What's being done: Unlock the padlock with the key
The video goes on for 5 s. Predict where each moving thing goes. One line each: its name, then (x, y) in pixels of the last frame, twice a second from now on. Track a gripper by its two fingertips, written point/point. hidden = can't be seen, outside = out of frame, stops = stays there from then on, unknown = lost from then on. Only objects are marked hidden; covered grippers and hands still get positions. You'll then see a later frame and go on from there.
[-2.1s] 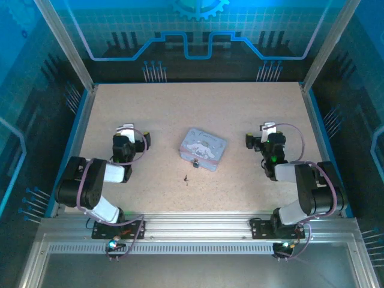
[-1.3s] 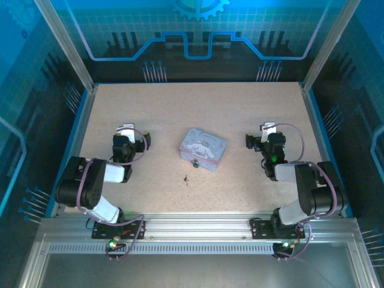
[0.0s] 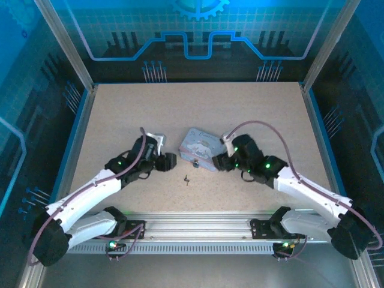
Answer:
light blue tin box: (203, 149) (202, 147) (198, 140) stops
small blue padlock: (196, 164) (196, 162) (197, 156) hidden hidden hidden hidden hidden hidden hidden hidden
robot's left gripper: (162, 156)/(174, 158) (170, 178)/(175, 178) (181, 171)/(182, 172) (172, 177)/(176, 178) (164, 181)/(168, 181) (162, 180)/(167, 180) (161, 181)/(166, 181) (160, 181)/(165, 181) (161, 178)/(166, 177) (173, 170)/(174, 169) (176, 170)/(179, 167)
robot's right gripper: (215, 157)/(227, 151) (209, 178)/(215, 174) (207, 160)/(212, 157) (191, 183)/(198, 175) (183, 183)/(187, 174) (185, 183)/(188, 177) (187, 181)/(189, 178) (188, 181)/(188, 181) (190, 178)/(190, 178) (186, 171)/(186, 171) (184, 169)/(184, 169)

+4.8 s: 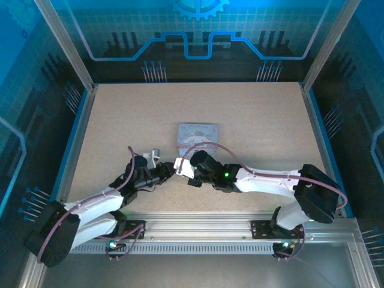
small silver keys on ring: hidden hidden (190, 169) (195, 170) (195, 170) (194, 169) (194, 167) (197, 170) (194, 176) hidden hidden
robot's left gripper: (176, 169)/(179, 167) (176, 170)/(179, 168) (172, 170)/(176, 175) (184, 176)/(186, 182) (193, 164)/(196, 171) (194, 166)/(195, 166) (193, 164)/(193, 164) (197, 169)/(197, 169) (193, 178)/(193, 178) stops
robot's right gripper: (184, 169)/(184, 169) (185, 168)/(185, 168) (191, 165)/(191, 164) (196, 166)/(196, 166) (196, 167)/(196, 167) (196, 166)/(196, 166) (205, 167)/(209, 156) (206, 182)/(208, 172) (197, 181)/(198, 175) (194, 183)/(194, 177) (193, 179)/(193, 179)

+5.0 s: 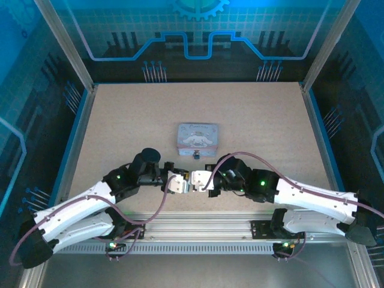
small silver keys on ring: hidden hidden (176, 159) (175, 161) (174, 162) (173, 159) (177, 162) (181, 163) stops
robot's left gripper: (192, 178)/(192, 179) (166, 148)/(174, 156) (166, 153)/(169, 150) (173, 156)/(175, 153) (174, 156)/(175, 155) (173, 154)/(173, 154) (178, 150)/(178, 150) (187, 150)/(187, 150) stops
robot's right gripper: (193, 179)/(193, 179) (188, 164)/(188, 164) (180, 161)/(180, 161) (177, 162)/(177, 162) (177, 162)/(177, 162) (176, 170)/(178, 158) (194, 166)/(197, 155) (187, 163)/(189, 157) (184, 164)/(185, 160) (190, 163)/(190, 159) (185, 165)/(185, 161)

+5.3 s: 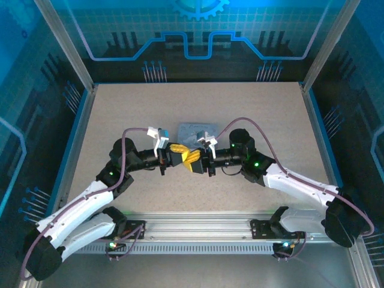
small silver keys on ring: (183, 163) (183, 162) (183, 160) (182, 161) (181, 162) (182, 163) (185, 162) (190, 160) (189, 161) (189, 159) (188, 156)
robot's right gripper: (185, 164)/(185, 161) (183, 163)/(183, 163) (184, 159)/(184, 159) (186, 157)/(186, 157) (187, 158)/(187, 158) (187, 159)/(187, 159) (188, 160)/(189, 154) (196, 149)/(198, 146) (191, 154)/(192, 151) (190, 153)/(190, 153) (189, 147)/(189, 147)

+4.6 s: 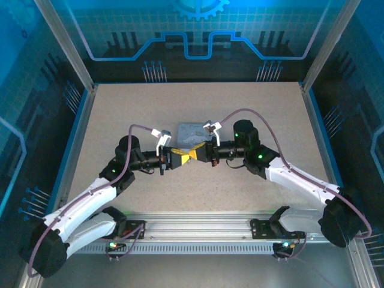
small silver keys on ring: (189, 159) (187, 155) (188, 154) (188, 154) (181, 159) (173, 165) (168, 169) (169, 170) (169, 170) (169, 170) (173, 166)
robot's left gripper: (188, 156)/(188, 156) (184, 154)/(186, 157) (187, 151)/(188, 152) (186, 152)/(186, 152) (179, 157)/(179, 158) (167, 167)/(167, 167) (165, 172)/(165, 172) (166, 173)/(166, 173) (166, 173)/(166, 173) (166, 172)/(166, 172) (169, 168)/(169, 168)
robot's right gripper: (190, 153)/(190, 153) (189, 147)/(189, 147) (188, 146)/(188, 146) (188, 146)/(188, 146) (192, 144)/(199, 141) (189, 160)/(201, 158) (193, 156)/(201, 154) (195, 156)/(201, 155) (195, 155)/(199, 155) (193, 154)/(197, 154) (191, 152)/(194, 152)

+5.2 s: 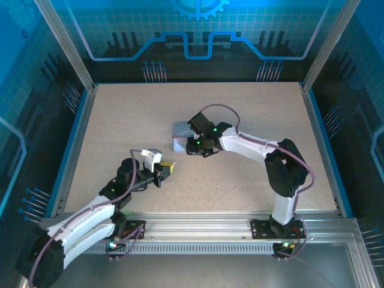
light blue tin box: (193, 137) (194, 136) (193, 136) (193, 136) (194, 136) (195, 136) (195, 136) (196, 135) (197, 135) (197, 143) (197, 145)
small blue padlock: hidden (191, 148) (191, 149) (191, 148) (192, 148) (193, 147) (193, 147) (194, 146) (195, 149) (194, 157) (194, 160)
small silver keys on ring: (175, 164) (182, 160) (187, 156) (188, 153) (189, 152) (189, 151) (190, 150) (191, 149) (192, 151) (193, 159) (192, 163)
robot's left gripper: (172, 165)/(172, 165) (179, 162)/(179, 162) (185, 157)/(185, 157) (186, 155)/(186, 155) (187, 154)/(187, 154) (187, 155)/(187, 155) (188, 153)/(188, 153) (189, 151)/(189, 151) (191, 150)/(191, 150) (192, 160)/(192, 160) (191, 164)/(191, 164)
robot's right gripper: (190, 151)/(193, 151) (191, 148)/(193, 148) (190, 147)/(192, 148) (190, 147)/(193, 148) (191, 147)/(193, 148) (192, 146)/(194, 147) (192, 146)/(194, 147) (192, 146)/(194, 147) (193, 145)/(196, 146) (188, 153)/(196, 156) (189, 156)/(195, 159)

